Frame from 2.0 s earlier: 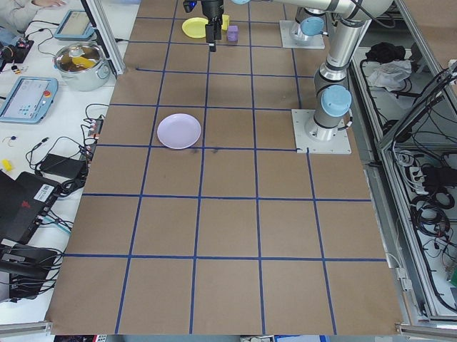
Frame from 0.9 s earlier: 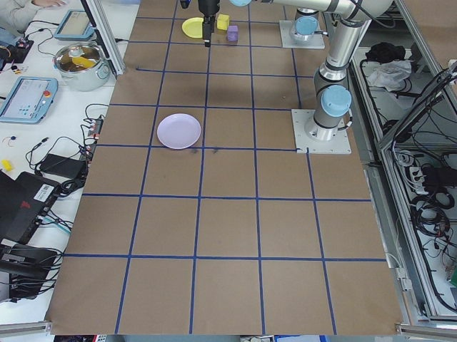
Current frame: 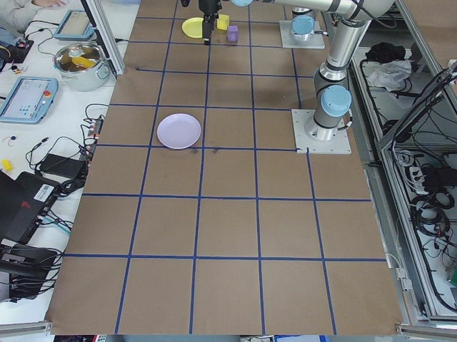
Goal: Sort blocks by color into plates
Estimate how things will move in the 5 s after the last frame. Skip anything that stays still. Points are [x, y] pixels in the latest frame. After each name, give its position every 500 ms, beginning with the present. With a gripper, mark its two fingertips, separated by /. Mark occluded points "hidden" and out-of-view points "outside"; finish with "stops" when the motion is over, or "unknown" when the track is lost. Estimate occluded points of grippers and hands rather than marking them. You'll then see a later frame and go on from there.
yellow block: [223, 22] [223, 22] [222, 20] [220, 16] [215, 17] [208, 21] [201, 25] [198, 27] stops
robot's right gripper: [218, 19]/[221, 10] [222, 23]/[224, 13] [225, 24]/[225, 24] [224, 21]/[224, 21] [215, 12]/[215, 12] [201, 17]/[201, 16] [200, 25]/[199, 16] [206, 18]/[205, 10] [224, 26]/[223, 19] [231, 31]/[230, 25] [234, 34]/[234, 34]

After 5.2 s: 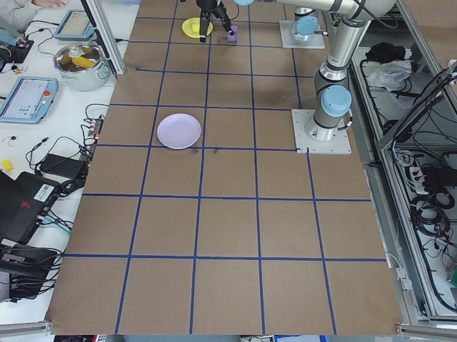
purple block: [232, 33] [228, 38] [223, 43] [222, 53] [222, 70] [222, 81] stops
robot's left gripper: [203, 42]/[205, 28] [203, 43]/[205, 29] [203, 43]/[205, 29] [202, 44]/[205, 30] [202, 45]/[205, 31] [202, 46]/[204, 32] [201, 48]/[204, 34] [202, 49]/[205, 36] [210, 52]/[215, 39] [216, 57]/[225, 45] [208, 63]/[218, 53]
robot's right gripper: [233, 34]/[233, 34] [227, 30]/[227, 30] [222, 36]/[222, 36] [223, 59]/[223, 58] [223, 75]/[227, 67] [221, 74]/[226, 67] [215, 58]/[219, 51] [211, 24]/[211, 15] [215, 1]/outside outside outside

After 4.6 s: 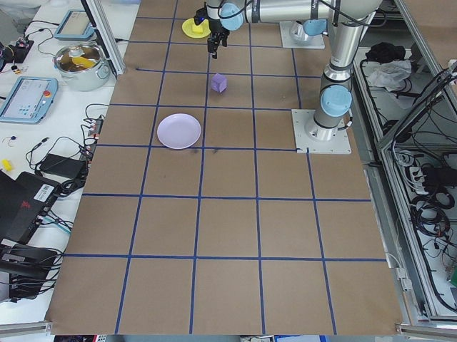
purple block: [219, 83] [219, 83] [219, 83] [219, 83] [219, 83] [219, 83] [219, 83] [219, 82] [204, 78] [189, 74] [181, 92]
robot's left gripper: [215, 58]/[224, 47] [207, 65]/[217, 55] [206, 77]/[216, 67] [210, 83]/[219, 73] [215, 83]/[224, 73] [216, 83]/[224, 74] [218, 83]/[222, 78] [218, 82]/[220, 80] [211, 82]/[213, 79] [188, 71]/[190, 67] [173, 103]/[174, 99]

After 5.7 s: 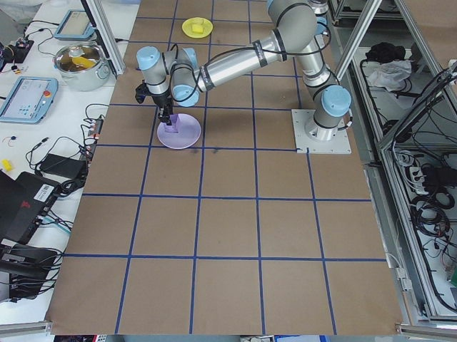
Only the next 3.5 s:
robot's left gripper: [170, 124]/[171, 118] [172, 127]/[175, 117] [171, 129]/[175, 115] [169, 108]/[173, 94] [183, 61]/[187, 49] [194, 49]/[197, 37] stops

